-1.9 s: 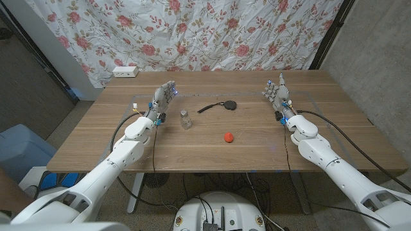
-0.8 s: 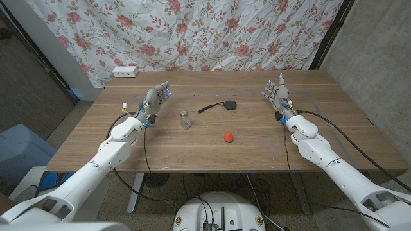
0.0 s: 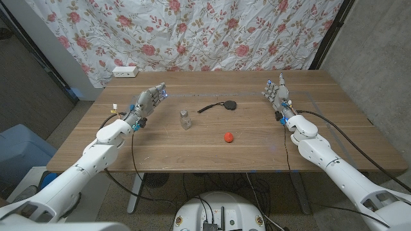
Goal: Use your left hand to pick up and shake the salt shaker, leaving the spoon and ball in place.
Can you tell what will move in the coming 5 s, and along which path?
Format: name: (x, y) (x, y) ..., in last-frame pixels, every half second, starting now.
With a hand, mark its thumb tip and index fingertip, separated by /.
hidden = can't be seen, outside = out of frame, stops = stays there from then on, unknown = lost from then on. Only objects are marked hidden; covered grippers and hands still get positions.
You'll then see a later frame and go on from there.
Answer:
left robot hand: (161, 86)/(164, 84) (157, 90)/(160, 85) (159, 97)/(161, 90) (162, 102)/(165, 93) (167, 108)/(171, 96) (174, 113)/(177, 99) (180, 116)/(182, 102) (182, 118)/(185, 104) (183, 119)/(186, 106) (183, 120)/(187, 108) (183, 120)/(188, 110)

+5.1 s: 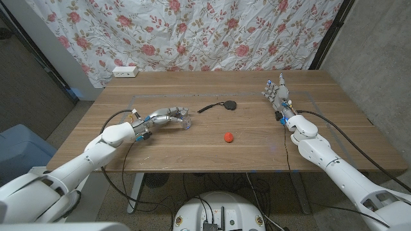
robot's left hand: (187, 115) (187, 117) (187, 119) (189, 121) (189, 123) (189, 125) (188, 125) (188, 125) (187, 123) (187, 119) (185, 114)

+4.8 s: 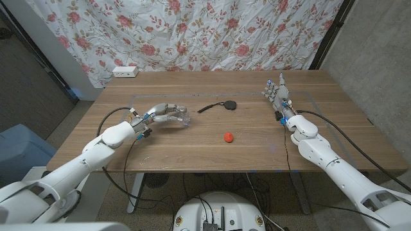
glass salt shaker: (184, 116) (182, 109) (182, 104) (183, 100) (185, 97) (187, 95) (189, 95) (190, 94) (191, 94) stops
left robot hand: (182, 119)/(186, 111) (181, 114)/(184, 105) (181, 108)/(184, 99) (182, 104)/(185, 95) (183, 101)/(187, 92) (184, 100)/(189, 91) (186, 98)/(191, 90) (186, 97)/(192, 89) stops

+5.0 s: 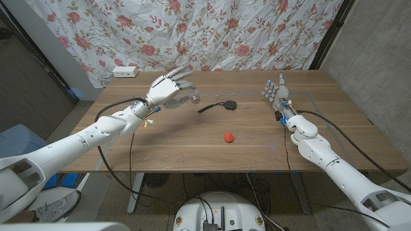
glass salt shaker: (193, 96) (196, 98) (198, 99) (200, 101) (200, 103) (200, 109) (201, 114) (202, 117) (201, 112) (198, 103) (198, 102)
left robot hand: (188, 98)/(195, 89) (191, 98)/(198, 90) (194, 98)/(200, 92) (195, 99)/(202, 94) (196, 101)/(202, 96) (196, 107)/(203, 102) (198, 112)/(205, 108) (198, 115)/(205, 111) (197, 110)/(204, 106) (195, 102)/(202, 98) (194, 101)/(201, 96)

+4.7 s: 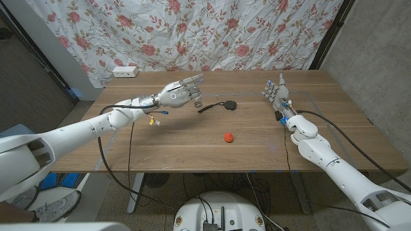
glass salt shaker: (197, 99) (199, 103) (200, 107) (202, 112) (205, 116) (206, 117) (205, 111) (203, 104) (201, 99) (199, 95) (196, 90)
left robot hand: (193, 98)/(200, 94) (195, 102)/(202, 98) (197, 106)/(204, 102) (198, 110)/(206, 107) (201, 115)/(209, 111) (203, 115)/(210, 111) (201, 110)/(209, 105) (199, 103)/(206, 98) (196, 98)/(203, 92) (194, 94)/(200, 88) (191, 90)/(197, 83)

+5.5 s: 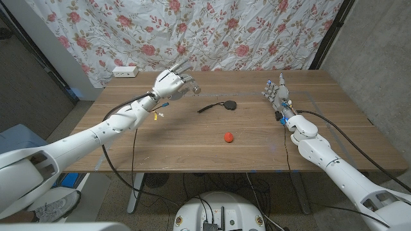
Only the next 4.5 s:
glass salt shaker: (194, 87) (193, 85) (191, 85) (190, 86) (190, 86) (190, 89) (190, 94) (191, 97) (191, 101) (190, 103)
left robot hand: (189, 89)/(193, 80) (188, 89)/(191, 79) (187, 89)/(188, 79) (187, 90)/(187, 81) (188, 92)/(188, 83) (190, 95)/(188, 86) (191, 99)/(189, 91) (191, 102)/(189, 95) (191, 105)/(189, 98) (190, 107)/(188, 100)

